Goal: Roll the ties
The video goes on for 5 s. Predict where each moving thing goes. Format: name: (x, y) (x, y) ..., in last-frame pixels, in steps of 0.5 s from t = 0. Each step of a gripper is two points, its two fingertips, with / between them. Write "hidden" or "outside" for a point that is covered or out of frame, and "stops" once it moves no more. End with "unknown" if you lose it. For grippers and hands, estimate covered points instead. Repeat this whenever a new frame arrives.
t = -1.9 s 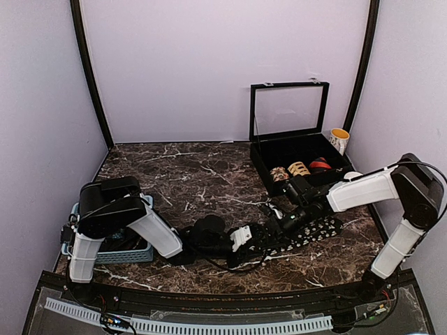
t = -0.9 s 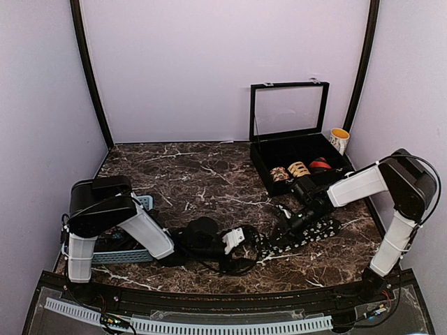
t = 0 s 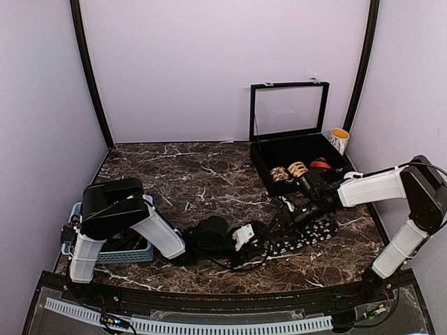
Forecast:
black tie with white floral pattern: (301, 236) (299, 237) (296, 239) (297, 239) (296, 241) (295, 241) (296, 240) (297, 242) stops
left gripper: (270, 237)/(267, 251) (269, 238)/(267, 252) (267, 237)/(264, 256) (275, 236)/(273, 253) (274, 240)/(272, 253) (273, 239)/(272, 253) (273, 238)/(271, 254) (272, 230)/(270, 261) (279, 231)/(276, 257) (281, 237)/(279, 252) (281, 238)/(279, 253)
right gripper: (268, 232)/(273, 239) (267, 235)/(272, 240) (271, 239)/(276, 244) (276, 240)/(281, 245) (274, 233)/(279, 238) (271, 237)/(276, 242) (272, 236)/(277, 241) (279, 239)/(284, 243) (281, 238)/(286, 242) (278, 230)/(285, 237) (277, 235)/(283, 241)

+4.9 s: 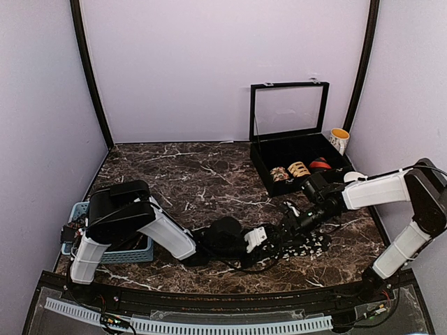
black tie with white floral pattern: (298, 244) (296, 247) (295, 248) (293, 247) (290, 247) (290, 247) (289, 247) (288, 247) (290, 246) (285, 246) (279, 246)
left gripper: (282, 239)/(280, 252) (279, 233)/(277, 257) (271, 232)/(269, 263) (276, 230)/(274, 259) (280, 235)/(278, 253) (280, 236)/(278, 252) (278, 234)/(276, 256) (275, 229)/(274, 260) (271, 229)/(271, 261) (269, 228)/(269, 260) (272, 226)/(271, 257)
right gripper: (277, 234)/(282, 239) (281, 241)/(286, 246) (282, 243)/(287, 247) (281, 241)/(286, 245) (278, 234)/(284, 240) (276, 234)/(282, 240) (277, 237)/(282, 242) (281, 239)/(285, 244) (283, 241)/(288, 245) (278, 241)/(283, 245) (272, 240)/(277, 244)

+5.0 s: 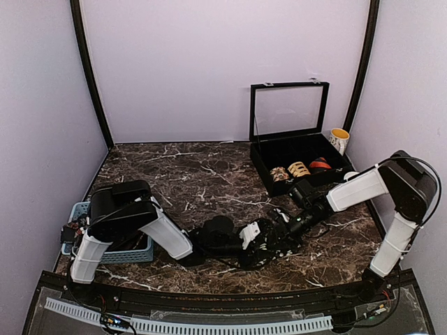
black tie with white floral pattern: (279, 246) (279, 248) (279, 248) (279, 248) (280, 247) (280, 246) (276, 246) (273, 241) stops
left gripper: (272, 225)/(272, 256) (276, 233)/(274, 253) (277, 235)/(275, 253) (278, 235)/(276, 253) (279, 232)/(276, 257) (277, 227)/(275, 260) (263, 225)/(263, 260) (271, 221)/(271, 253) (276, 231)/(274, 253) (280, 235)/(277, 252) (279, 231)/(275, 253)

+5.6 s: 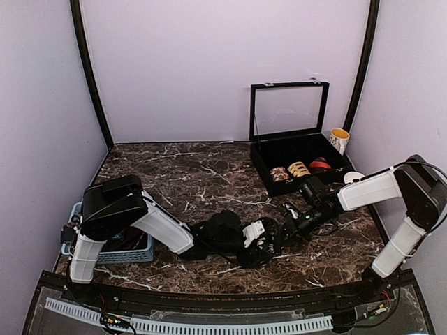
black tie with white floral pattern: (267, 243) (267, 243) (265, 245) (265, 246) (264, 247) (268, 243) (273, 234) (290, 205) (312, 164) (327, 150) (336, 161)
left gripper: (277, 225)/(273, 255) (274, 225)/(273, 255) (270, 226)/(270, 257) (270, 226)/(270, 257) (270, 226)/(270, 258) (272, 225)/(271, 257) (265, 220)/(265, 256) (260, 214)/(262, 250) (255, 209)/(259, 245) (246, 206)/(250, 242) (237, 205)/(240, 242)
right gripper: (276, 238)/(280, 244) (276, 237)/(281, 244) (275, 230)/(281, 243) (270, 235)/(277, 246) (272, 239)/(277, 245) (275, 235)/(279, 241) (279, 225)/(284, 230) (295, 195)/(300, 199) (315, 155)/(321, 158) (325, 144)/(331, 146) (333, 154)/(339, 156)

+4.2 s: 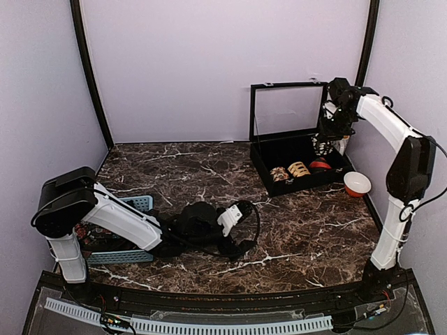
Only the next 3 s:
black tie with white floral pattern: (322, 144) (331, 155) (337, 163) stops
left gripper: (251, 207)/(255, 243) (242, 206)/(245, 242) (235, 205)/(239, 241) (234, 204)/(237, 240) (232, 192)/(237, 229) (226, 166)/(231, 197) (210, 149)/(208, 161)
right gripper: (321, 139)/(327, 141) (329, 149)/(335, 151) (334, 158)/(340, 159) (333, 161)/(341, 162) (332, 154)/(344, 155) (328, 142)/(341, 143) (318, 140)/(325, 145)

